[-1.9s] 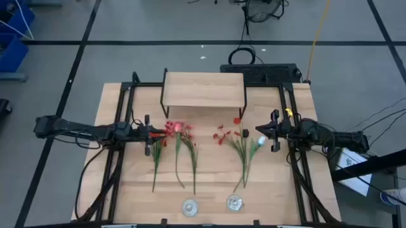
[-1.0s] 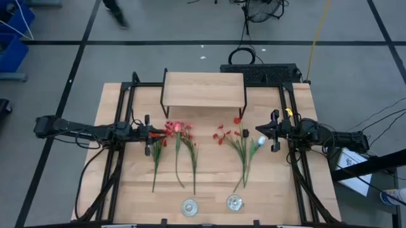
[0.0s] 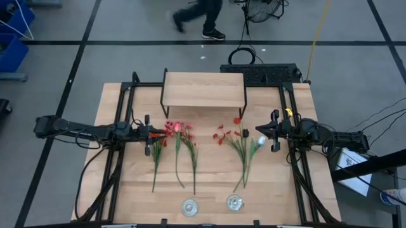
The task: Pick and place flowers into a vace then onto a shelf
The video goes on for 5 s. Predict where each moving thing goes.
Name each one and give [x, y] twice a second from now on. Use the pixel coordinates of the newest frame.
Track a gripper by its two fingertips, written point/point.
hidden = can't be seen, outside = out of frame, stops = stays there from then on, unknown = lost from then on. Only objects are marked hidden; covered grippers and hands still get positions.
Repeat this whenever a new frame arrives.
robot's left gripper: [167, 133]/[167, 136] [167, 133]/[167, 136] [165, 124]/[166, 127] stops
robot's right gripper: [254, 129]/[254, 129] [258, 126]/[258, 126] [285, 105]/[285, 105] [281, 111]/[281, 111] [242, 120]/[242, 120] [234, 148]/[234, 148] [253, 161]/[253, 161] [253, 158]/[257, 157] [248, 154]/[256, 155] [248, 154]/[254, 154] [251, 154]/[252, 154]

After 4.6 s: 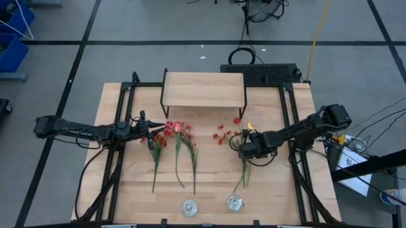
white tulip: [252, 158] [248, 156] [245, 155] [241, 157] [233, 174] [234, 182] [237, 184] [233, 187] [231, 190] [229, 192] [232, 190]
robot's right gripper: [249, 154]/[254, 154] [251, 153]/[251, 153] [248, 149]/[248, 149] [241, 163]/[241, 163] [232, 181]/[232, 181] [237, 190]/[237, 190] [237, 191]/[237, 191] [234, 195]/[234, 195] [231, 198]/[231, 198] [229, 199]/[229, 199] [227, 196]/[226, 191]

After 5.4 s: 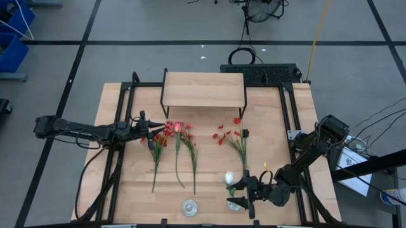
red poppy sprig: [235, 146] [235, 146] [235, 146] [235, 146] [235, 146] [236, 145] [236, 144] [236, 143] [235, 142] [235, 141] [240, 133]
robot's right gripper: [227, 198]/[226, 189] [230, 194]/[229, 185] [246, 164]/[245, 155] [234, 147]/[237, 142] [232, 149]/[237, 146] [232, 154]/[239, 152] [231, 149]/[237, 147] [237, 150]/[244, 147] [237, 150]/[240, 149] [236, 147]/[236, 147] [243, 139]/[243, 139]

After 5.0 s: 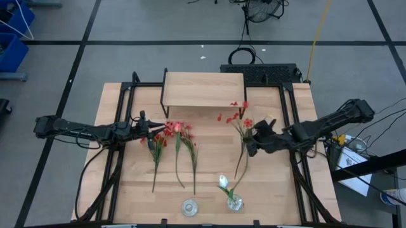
white tulip: [228, 190] [228, 190] [228, 190] [228, 190] [228, 190] [230, 192] [228, 200] [227, 199] [226, 196] stops
red poppy sprig: [240, 133] [246, 144] [251, 174] [247, 186] [246, 190] [242, 196] [237, 198] [237, 197] [238, 195] [241, 190] [234, 182]
robot's right gripper: [243, 139]/[243, 139] [247, 152]/[247, 151] [247, 180]/[247, 180] [243, 184]/[243, 184] [243, 189]/[243, 189] [242, 198]/[242, 198] [238, 201]/[238, 200] [237, 198]/[236, 191] [241, 207]/[239, 193] [245, 195]/[247, 185] [243, 191]/[246, 184]

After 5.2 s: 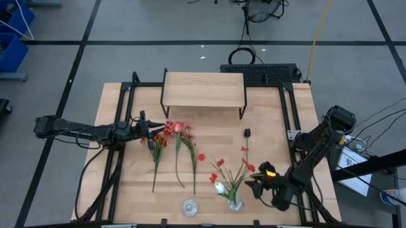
black tulip: [246, 159] [246, 159] [246, 159] [246, 159] [246, 159] [250, 159] [255, 159] [259, 161] [255, 175] [247, 191] [245, 197]
robot's right gripper: [244, 180]/[249, 176] [243, 155]/[250, 154] [242, 141]/[249, 141] [242, 143]/[248, 143] [245, 144]/[248, 144] [246, 144]/[246, 144] [249, 139]/[249, 139] [251, 146]/[251, 146] [257, 168]/[257, 168] [245, 189]/[245, 189] [242, 196]/[242, 196]

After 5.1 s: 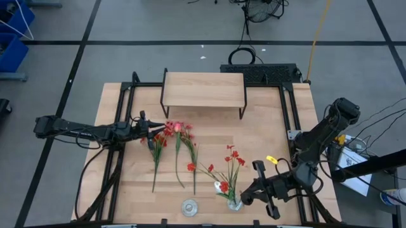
black tulip: [244, 198] [244, 199] [243, 199] [240, 200] [235, 202] [233, 203] [235, 199] [220, 201] [215, 200] [214, 197] [214, 196]
robot's right gripper: [242, 196]/[242, 196] [243, 198]/[243, 198] [242, 199]/[242, 199] [238, 195]/[238, 195] [233, 203]/[233, 203] [230, 203]/[229, 203] [232, 199]/[232, 199] [234, 200]/[232, 195] [243, 197]/[237, 189] [256, 167]/[251, 160] [251, 120]/[252, 116]

